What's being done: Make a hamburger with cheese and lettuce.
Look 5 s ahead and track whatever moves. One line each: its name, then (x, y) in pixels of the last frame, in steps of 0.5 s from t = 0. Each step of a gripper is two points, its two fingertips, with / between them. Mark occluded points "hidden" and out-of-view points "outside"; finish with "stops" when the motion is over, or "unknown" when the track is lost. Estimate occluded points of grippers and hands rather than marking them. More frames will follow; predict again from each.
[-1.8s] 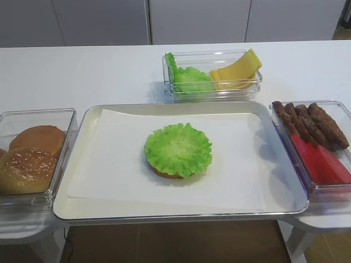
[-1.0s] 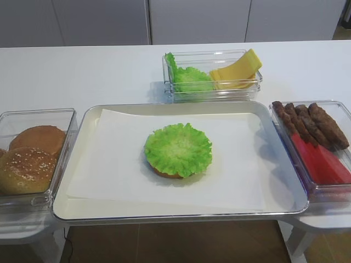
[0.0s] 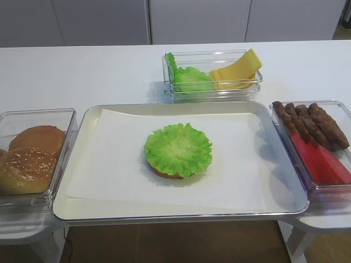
red tomato slice: (306, 156) (306, 156) (306, 156) (306, 156) (306, 156) (306, 156) (306, 156) (306, 156) (307, 155) (308, 155) (305, 147)
robot's right gripper: outside outside outside (323, 96)/outside (286, 139)/(316, 132) (282, 146)/(304, 139) (284, 145)/(300, 140) (289, 145)/(301, 141) (292, 143)/(297, 141) (292, 143)/(298, 141) (297, 135)/(303, 133)

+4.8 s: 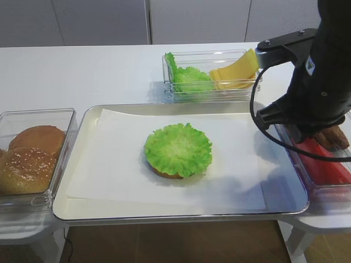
red tomato slice: (308, 155) (298, 131) (287, 108) (235, 106) (199, 118) (192, 124) (190, 124) (193, 129) (193, 131) (187, 135) (182, 142)
robot's right gripper: (295, 138)/(300, 136) (300, 113)/(305, 111) (277, 83)/(282, 81) (219, 79)/(225, 77) (182, 109)/(186, 106) (179, 109)/(183, 106) (174, 110)/(178, 108) (177, 116)/(181, 113) (175, 118)/(183, 112) (168, 125)/(188, 109) (161, 133)/(189, 112)

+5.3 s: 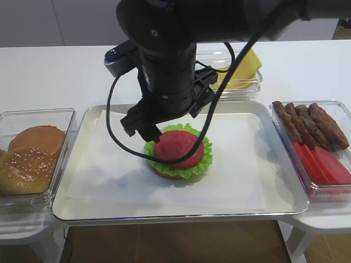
robot's right gripper: (156, 137)/(188, 115) (152, 106)/(186, 92) (239, 54)/(274, 52) (286, 41)/(323, 42) (318, 75)/outside outside outside outside stops

